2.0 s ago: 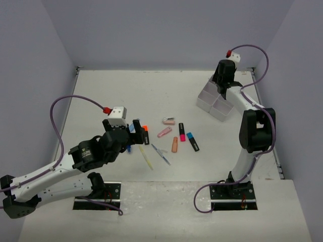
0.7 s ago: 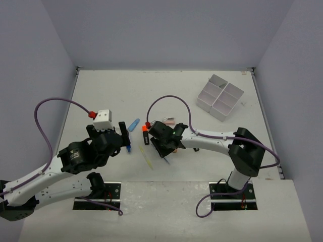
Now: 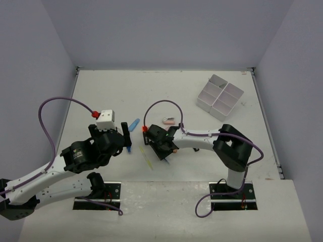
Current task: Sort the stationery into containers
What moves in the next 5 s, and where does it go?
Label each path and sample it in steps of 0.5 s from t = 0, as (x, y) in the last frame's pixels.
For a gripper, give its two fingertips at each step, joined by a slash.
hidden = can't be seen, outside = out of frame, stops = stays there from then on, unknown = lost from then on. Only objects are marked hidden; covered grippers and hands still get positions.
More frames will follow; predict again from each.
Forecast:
blue pen: (161, 154) (158, 155) (160, 153) (197, 132) (197, 132) (197, 133) (197, 133) (197, 133) (188, 138) (170, 145) (161, 143)
clear pen cap: hidden hidden hidden (160, 151) hidden hidden hidden hidden hidden (154, 114) (156, 115)
robot's left gripper: (107, 133)/(128, 132) (108, 133)/(128, 132) (108, 133)/(128, 131) (139, 140)/(155, 135) (156, 149)/(160, 147) (160, 148)/(162, 147) (159, 149)/(161, 148) (157, 151)/(159, 150) (155, 151)/(155, 151) (150, 112)/(151, 112) (157, 116)/(157, 116)
robot's right gripper: (161, 158)/(164, 156) (157, 157)/(159, 156) (157, 154)/(157, 154) (196, 127)/(196, 127) (198, 131)/(198, 131) (196, 131)/(197, 130) (196, 130)/(197, 130) (196, 131)/(197, 131) (191, 133)/(191, 133) (168, 146)/(168, 146) (160, 140)/(160, 140)

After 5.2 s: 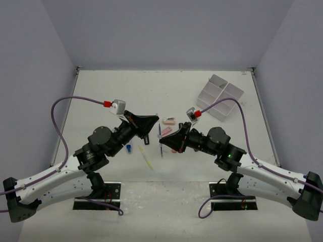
blue pen: (160, 141) (161, 138) (161, 135) (162, 132) (157, 123) (157, 125) (157, 125) (159, 127) (159, 125) (167, 117) (178, 104)
clear pen cap: (157, 115) (159, 116) (159, 117) (160, 115) (154, 107) (154, 110) (154, 110) hidden hidden hidden (182, 92)
robot's left gripper: (157, 116)/(157, 116) (159, 117)/(159, 117) (159, 118)/(159, 118) (161, 117)/(161, 117) (159, 118)/(159, 118) (158, 119)/(160, 121) (152, 103)/(160, 108) (161, 111)/(161, 111) (158, 108)/(158, 108) (163, 106)/(164, 106) (131, 98)/(153, 95)
robot's right gripper: (160, 140)/(160, 140) (160, 138)/(160, 138) (160, 135)/(160, 135) (163, 130)/(163, 130) (157, 123)/(157, 123) (149, 129)/(150, 128) (149, 131)/(150, 130) (152, 132)/(152, 131) (149, 123)/(150, 122) (148, 121)/(148, 120) (192, 88)/(193, 88)

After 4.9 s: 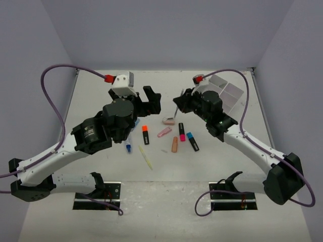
blue pen: (178, 104) hidden hidden hidden (213, 82) stops
yellow pen: (146, 157) (146, 157) (146, 157) (146, 157) (146, 157) (146, 157) (146, 157) (157, 145) (207, 117) (209, 124) (208, 123)
clear pen cap: (182, 92) hidden hidden hidden (211, 79) stops
robot's left gripper: (137, 95)/(160, 94) (131, 125)/(151, 126) (129, 133)/(148, 134) (125, 136)/(144, 136) (111, 142)/(130, 134) (107, 145)/(123, 134) (103, 141)/(120, 131) (104, 141)/(121, 131) (137, 147)/(153, 137) (161, 151)/(168, 145) (162, 151)/(166, 147)
robot's right gripper: (175, 99)/(176, 98) (227, 63)/(228, 64) (224, 66)/(228, 66) (215, 67)/(223, 68) (161, 129)/(169, 125) (146, 155)/(152, 152) (146, 157)/(149, 155) (150, 156)/(150, 156) (205, 115)/(206, 115) (209, 123)/(209, 123) (208, 122)/(208, 122)

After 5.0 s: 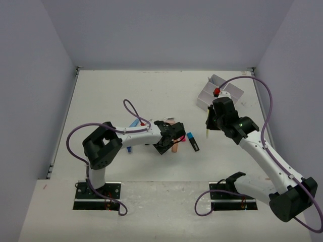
yellow pen: (208, 123) (197, 126) (174, 143) (163, 140) (162, 138) (162, 137) (165, 133) (165, 129) (161, 126) (158, 125) (158, 126)
clear pen cap: hidden hidden (154, 115) (158, 117) (159, 117) (160, 117) (164, 117) (162, 113) (158, 111) (156, 110) (155, 111)
robot's left gripper: (162, 151)/(166, 147) (164, 150)/(164, 150) (160, 120)/(160, 120) (159, 118)/(160, 118) (159, 117)/(159, 117) (160, 117)/(160, 117) (165, 119)/(165, 119) (163, 115)/(163, 115) (161, 118)/(164, 120) (162, 122)/(163, 122) (153, 108)/(162, 114)
robot's right gripper: (208, 122)/(208, 122) (205, 122)/(205, 122) (176, 145)/(176, 145) (162, 138)/(162, 138) (161, 140)/(161, 140) (161, 139)/(162, 139) (165, 134)/(165, 134) (165, 129)/(165, 129) (159, 126)/(160, 126) (154, 130)/(155, 128) (153, 131)/(154, 131)

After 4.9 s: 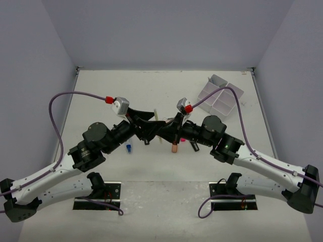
yellow pen: (158, 126) (158, 127) (155, 123) (152, 122) (155, 117) (185, 91) hidden (214, 83) stops
clear pen cap: (155, 111) hidden hidden hidden hidden (201, 73) hidden (210, 79) stops
robot's left gripper: (155, 113)/(165, 121) (161, 110)/(162, 111) (157, 107)/(157, 107) (154, 104)/(155, 104) (157, 100)/(166, 104) (124, 93)/(145, 94) (111, 123)/(132, 125) (111, 125)/(132, 128) (106, 127)/(128, 128) (114, 132)/(134, 130) (127, 134)/(146, 132)
robot's right gripper: (154, 130)/(154, 130) (154, 132)/(154, 132) (151, 124)/(152, 123) (149, 124)/(149, 123) (149, 121)/(149, 120) (163, 105)/(163, 105) (224, 68)/(224, 68) (220, 76)/(224, 77) (219, 73)/(227, 75) (189, 108)/(199, 107) (191, 138)/(199, 136)

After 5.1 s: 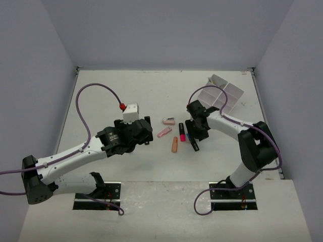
black highlighter with blue cap: (193, 142) (192, 142) (190, 137) (186, 129) (188, 126) (201, 96) (206, 82) (205, 82) (211, 92) (213, 96) (213, 96)
robot's left gripper: (129, 133)/(148, 131) (133, 129)/(152, 128) (143, 121)/(162, 120) (176, 113)/(187, 115) (191, 116)/(192, 117) (200, 86)/(201, 86) (209, 71)/(211, 71) (204, 72)/(206, 72) (197, 78)/(210, 80) (141, 82)/(159, 78) (136, 112)/(154, 110)
robot's right gripper: (191, 142)/(199, 140) (191, 144)/(195, 143) (191, 137)/(194, 137) (184, 131)/(187, 129) (183, 132)/(192, 126) (224, 114)/(243, 120) (228, 114)/(247, 121) (223, 115)/(242, 120) (212, 118)/(230, 120) (180, 127)/(192, 126) (179, 132)/(186, 131)

